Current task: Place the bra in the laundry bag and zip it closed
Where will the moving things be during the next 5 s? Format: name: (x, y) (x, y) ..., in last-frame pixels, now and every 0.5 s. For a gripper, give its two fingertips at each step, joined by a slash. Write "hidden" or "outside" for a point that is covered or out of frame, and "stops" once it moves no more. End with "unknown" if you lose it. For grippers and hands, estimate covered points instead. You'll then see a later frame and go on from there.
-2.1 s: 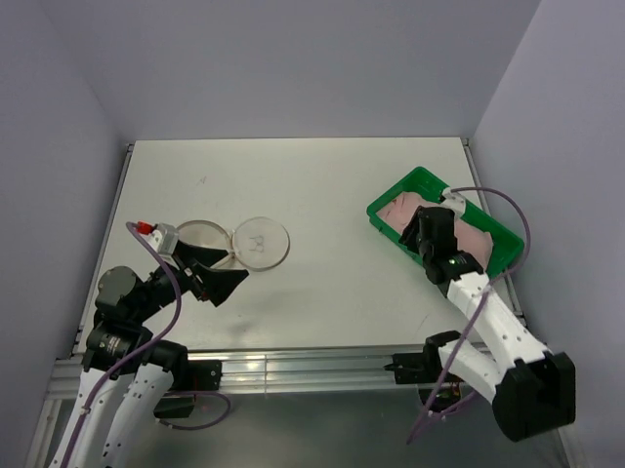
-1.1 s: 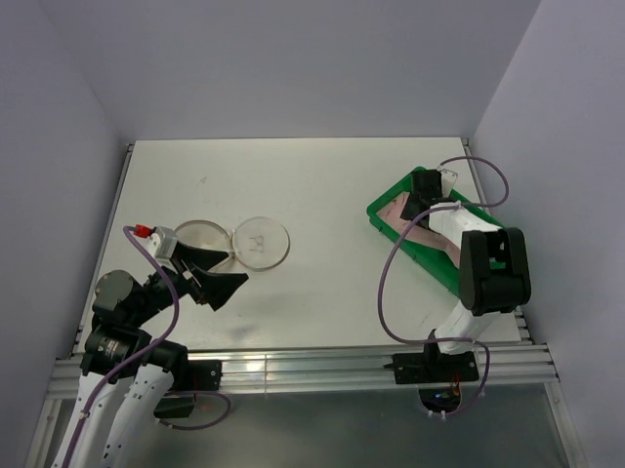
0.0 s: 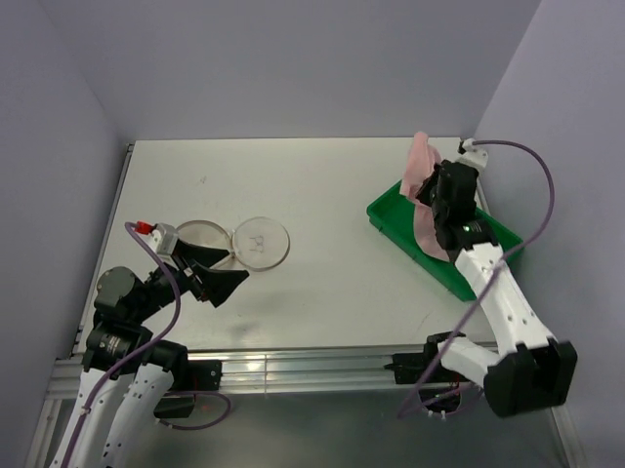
pink bra: (427, 195) (357, 207) (305, 270) (300, 281) (296, 278) (275, 268) (276, 263) (285, 264) (280, 275) (295, 253) (287, 274)
robot's left gripper: (227, 251)/(247, 270) (237, 241)/(250, 265) (246, 239)/(253, 265) (274, 251)/(272, 276) (284, 257)/(284, 257) (269, 232)/(269, 232) (283, 231)/(283, 231) (285, 234)/(285, 234) (278, 229)/(282, 240) (248, 247)/(262, 274) (272, 268)/(275, 283)
robot's right gripper: (427, 182)/(427, 182) (357, 201)/(357, 201) (319, 263)/(319, 263) (312, 273)/(312, 273) (311, 276)/(311, 276) (328, 262)/(342, 235) (290, 267)/(305, 231) (292, 258)/(310, 230) (305, 240)/(305, 240) (319, 226)/(319, 226) (312, 230)/(312, 230)

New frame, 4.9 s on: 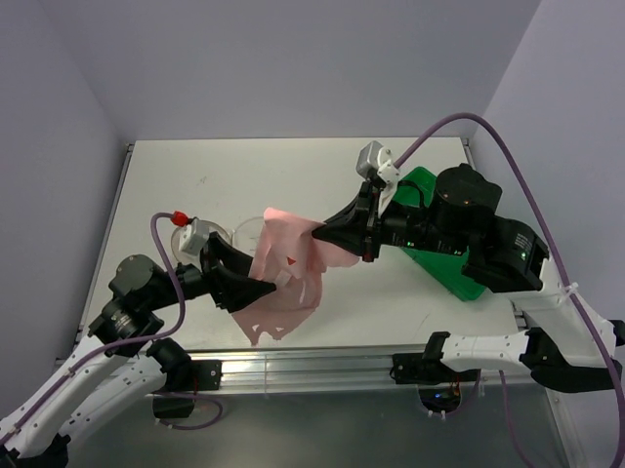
pink bra: (286, 274) (293, 277) (288, 282) (286, 275) (282, 277) (280, 280) (281, 285) (290, 280) (294, 280) (297, 280) (296, 289)
robot's left gripper: (271, 265)/(276, 284) (283, 270)/(283, 270) (292, 233)/(292, 233) (284, 232)/(284, 232) (280, 240)/(280, 240) (280, 240)/(280, 240) (272, 243)/(280, 253) (240, 253)/(259, 266) (221, 257)/(237, 278) (263, 258)/(276, 285) (270, 262)/(277, 280)
robot's right gripper: (313, 229)/(313, 229) (315, 224)/(315, 224) (310, 294)/(314, 269) (321, 293)/(337, 253) (307, 272)/(323, 247) (305, 279)/(308, 265) (307, 268)/(307, 268) (314, 255)/(314, 255) (316, 253)/(316, 253) (315, 257)/(315, 257) (314, 266)/(314, 266)

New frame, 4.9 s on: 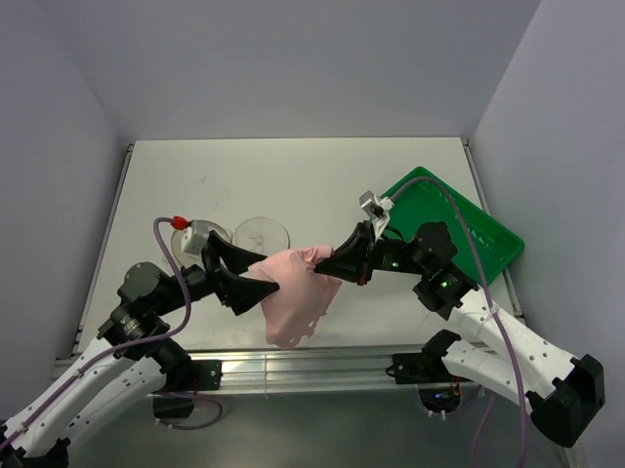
pink bra: (297, 291) (293, 281) (294, 292) (288, 296) (284, 295) (278, 280) (275, 257) (273, 241) (273, 223) (258, 240) (241, 260)
white mesh laundry bag: (228, 249) (228, 249) (228, 249) (228, 249) (228, 249) (228, 249) (225, 250) (226, 249) (241, 249) (246, 252) (247, 259)
robot's left gripper: (268, 258)/(278, 282) (273, 271)/(274, 272) (280, 276)/(280, 276) (279, 276)/(279, 277) (250, 247)/(270, 257) (178, 234)/(209, 225) (157, 245)/(180, 233) (180, 243)/(180, 243) (216, 236)/(216, 236) (225, 243)/(225, 243) (232, 245)/(232, 245)
robot's right gripper: (314, 266)/(314, 266) (316, 275)/(322, 253) (308, 264)/(314, 230) (287, 301)/(291, 271) (288, 283)/(288, 283) (288, 271)/(288, 270) (283, 251)/(284, 250) (282, 234)/(282, 234) (280, 216)/(281, 215) (260, 236)/(261, 236) (236, 254)/(237, 254)

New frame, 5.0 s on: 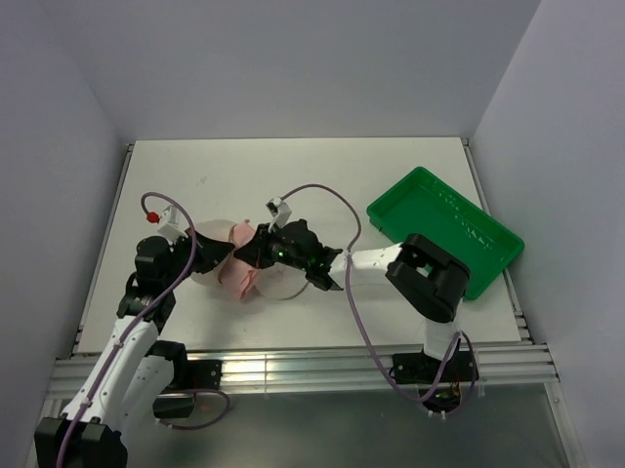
pink bra: (241, 260) (257, 264) (276, 244) (273, 264) (265, 269) (271, 279) (283, 277) (287, 276) (287, 276) (288, 273) (288, 254)
white mesh laundry bag: (247, 259) (251, 263) (265, 252) (263, 270) (261, 274) (262, 282) (265, 280) (266, 280) (266, 280) (269, 274) (284, 251)
robot's left gripper: (232, 245)/(232, 245) (248, 263)/(248, 263) (272, 269)/(272, 269) (267, 277)/(267, 277) (265, 273)/(265, 273) (261, 272)/(261, 272) (262, 272)/(262, 272) (262, 274)/(262, 273) (262, 274)/(262, 274) (263, 274)/(263, 274) (265, 259)/(265, 259)
robot's right gripper: (236, 254)/(237, 254) (253, 257)/(253, 257) (270, 238)/(270, 238) (267, 260)/(267, 260) (255, 260)/(257, 260) (259, 263)/(282, 265) (284, 265)/(290, 265) (307, 262)/(321, 263) (319, 265)/(331, 265) (326, 253)/(326, 253) (322, 229)/(322, 229)

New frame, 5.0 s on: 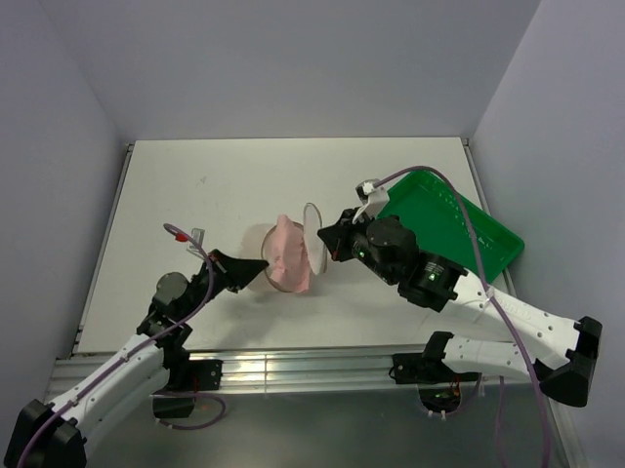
pink bra: (288, 255) (286, 236) (286, 259) (290, 260) (299, 266) (301, 277) (300, 276) (300, 276) (300, 276) (299, 271) (298, 252)
white mesh laundry bag: (283, 253) (299, 229) (295, 249) (298, 246) (303, 248) (298, 262) (298, 262) (300, 261) (301, 261) (300, 257) (297, 239)
robot's left gripper: (266, 261)/(266, 261) (255, 239)/(255, 239) (261, 253)/(261, 253) (265, 246)/(265, 246) (267, 264)/(268, 264) (271, 257)/(271, 257) (273, 254)/(274, 254) (274, 253)/(274, 253) (275, 251)/(275, 251) (273, 249)/(273, 249) (260, 218)/(260, 218)
robot's right gripper: (320, 230)/(320, 230) (340, 197)/(340, 197) (331, 212)/(331, 212) (327, 202)/(327, 202) (338, 208)/(338, 208) (282, 253)/(300, 245) (323, 232)/(337, 231) (317, 236)/(328, 234) (316, 240)/(331, 237) (325, 235)/(325, 235) (339, 242)/(339, 242)

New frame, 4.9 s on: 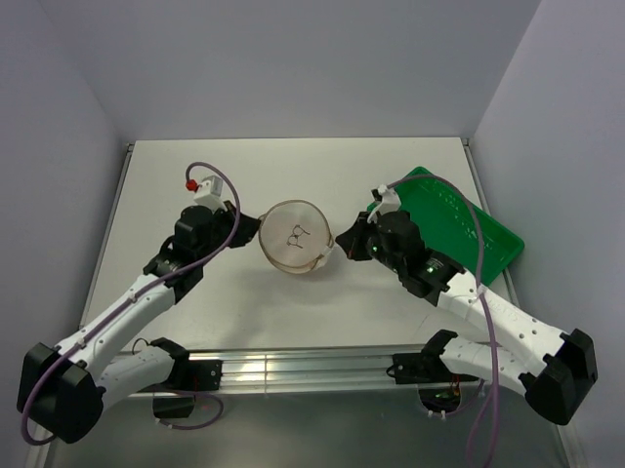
pink bra: (298, 250) (298, 262) (301, 264) stops
white mesh laundry bag: (297, 238) (298, 244) (301, 245) stops
robot's left gripper: (259, 222)/(259, 222) (250, 214)/(268, 210) (263, 262)/(275, 259) (300, 273)/(308, 271) (300, 251)/(311, 251) (300, 257)/(311, 256) (295, 260)/(306, 259) (298, 263)/(309, 262) (304, 262)/(313, 260) stops
robot's right gripper: (338, 238)/(338, 238) (335, 244)/(335, 244) (334, 250)/(334, 250) (336, 247)/(336, 247) (336, 248)/(336, 248) (336, 248)/(336, 248) (336, 248)/(336, 248) (336, 248)/(336, 248) (336, 247)/(336, 247) (334, 242)/(334, 242) (320, 242)/(344, 245)

